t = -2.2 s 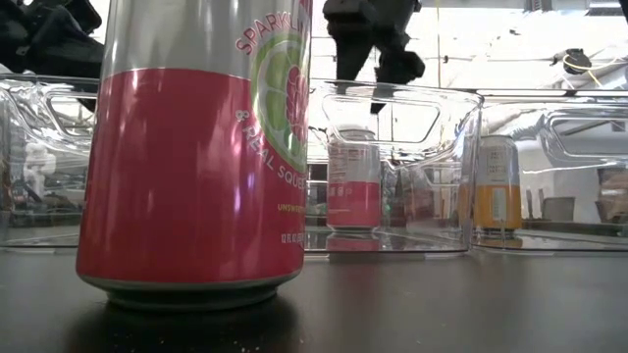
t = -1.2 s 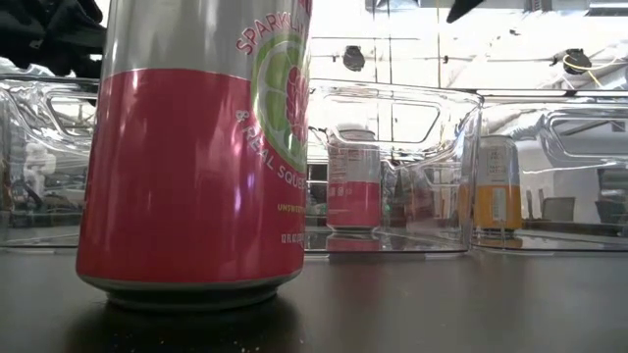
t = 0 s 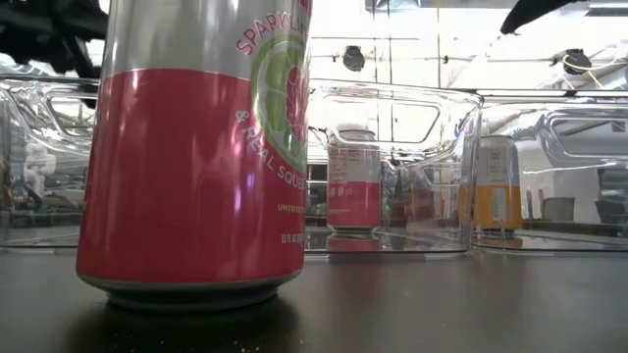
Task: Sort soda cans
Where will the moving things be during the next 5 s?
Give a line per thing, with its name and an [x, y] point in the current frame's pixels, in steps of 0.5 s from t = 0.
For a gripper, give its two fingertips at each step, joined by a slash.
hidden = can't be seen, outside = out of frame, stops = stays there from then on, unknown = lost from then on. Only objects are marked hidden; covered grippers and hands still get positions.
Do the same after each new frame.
right gripper: [502, 32]/[510, 32] [535, 26]/[519, 55] [568, 20]/[527, 77] [591, 9]/[536, 67] [565, 39]/[518, 82] [526, 89]/[503, 114] [533, 98]/[496, 124] [538, 70]/[495, 111] [540, 76]/[495, 115] [550, 78]/[499, 116] [560, 79]/[503, 118]

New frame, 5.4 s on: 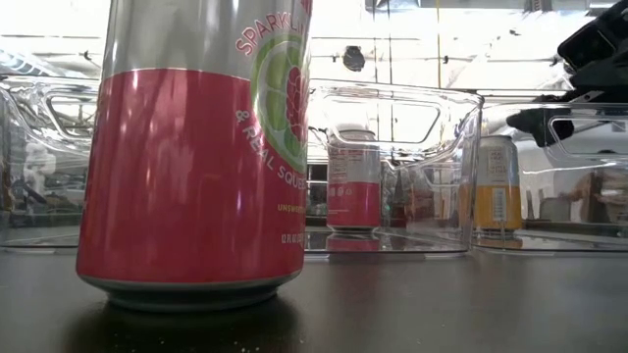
pink and silver soda can: [197, 149] [197, 149] [197, 151] [196, 151] [195, 150] [195, 150] [195, 150] [203, 151] [214, 151] [238, 151] [266, 150]

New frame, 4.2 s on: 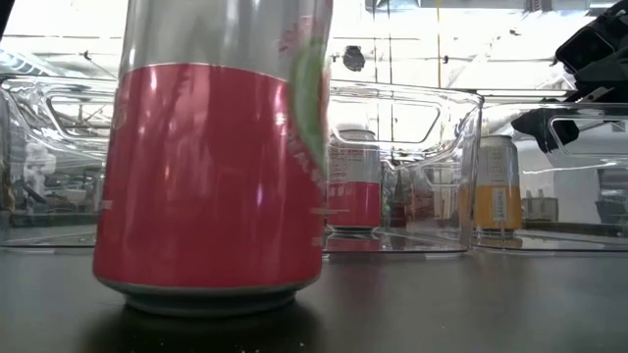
pink and silver soda can: [217, 151] [252, 151] [275, 150] [275, 150] [293, 150] [312, 151] [327, 151] stops
left gripper: outside outside outside [196, 22]/[334, 15] [214, 21]/[348, 15] [233, 20]/[362, 15] [247, 24]/[374, 19] [244, 46]/[377, 40] [239, 69]/[382, 63] [233, 92]/[389, 85] [230, 106]/[397, 99]

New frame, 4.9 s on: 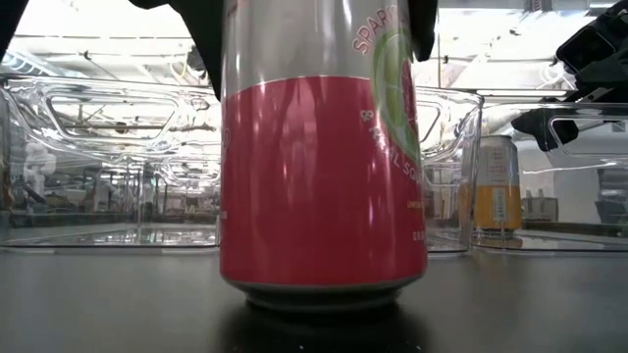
pink and silver soda can: [320, 151] [345, 140] [371, 129] [345, 100] [320, 71] [296, 75] [292, 123] [297, 154] [300, 170] [303, 179] [305, 180]
left gripper: [228, 110]/[394, 103] [242, 91]/[406, 81] [256, 72]/[417, 59] [264, 65]/[382, 50] [272, 59]/[348, 41] [268, 71]/[319, 58] [265, 111]/[317, 106] [271, 144]/[323, 139] [275, 160]/[326, 156] [279, 169]/[330, 167] [281, 169]/[332, 167]
right gripper: [575, 76]/[511, 123] [575, 76]/[511, 123] [575, 76]/[511, 123] [575, 75]/[512, 124] [574, 74]/[513, 125] [568, 75]/[511, 127] [560, 79]/[508, 129] stops

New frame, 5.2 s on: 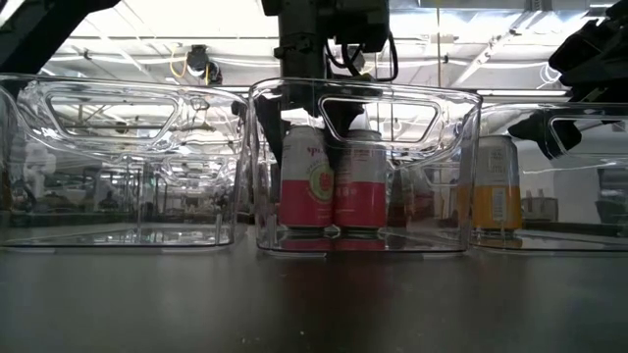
left gripper: [282, 169]/[333, 167] [280, 170]/[335, 167] [274, 166]/[335, 161] [285, 124]/[347, 111] [268, 50]/[323, 26] [253, 26]/[305, 1] [250, 24]/[300, 0] [254, 27]/[300, 9] [228, 40]/[279, 28] outside outside
right gripper: [559, 79]/[507, 129] [559, 79]/[507, 129] [559, 79]/[507, 129] [559, 79]/[507, 129] [560, 80]/[507, 129] [548, 82]/[500, 120] [528, 72]/[483, 100] [519, 66]/[476, 95] stops

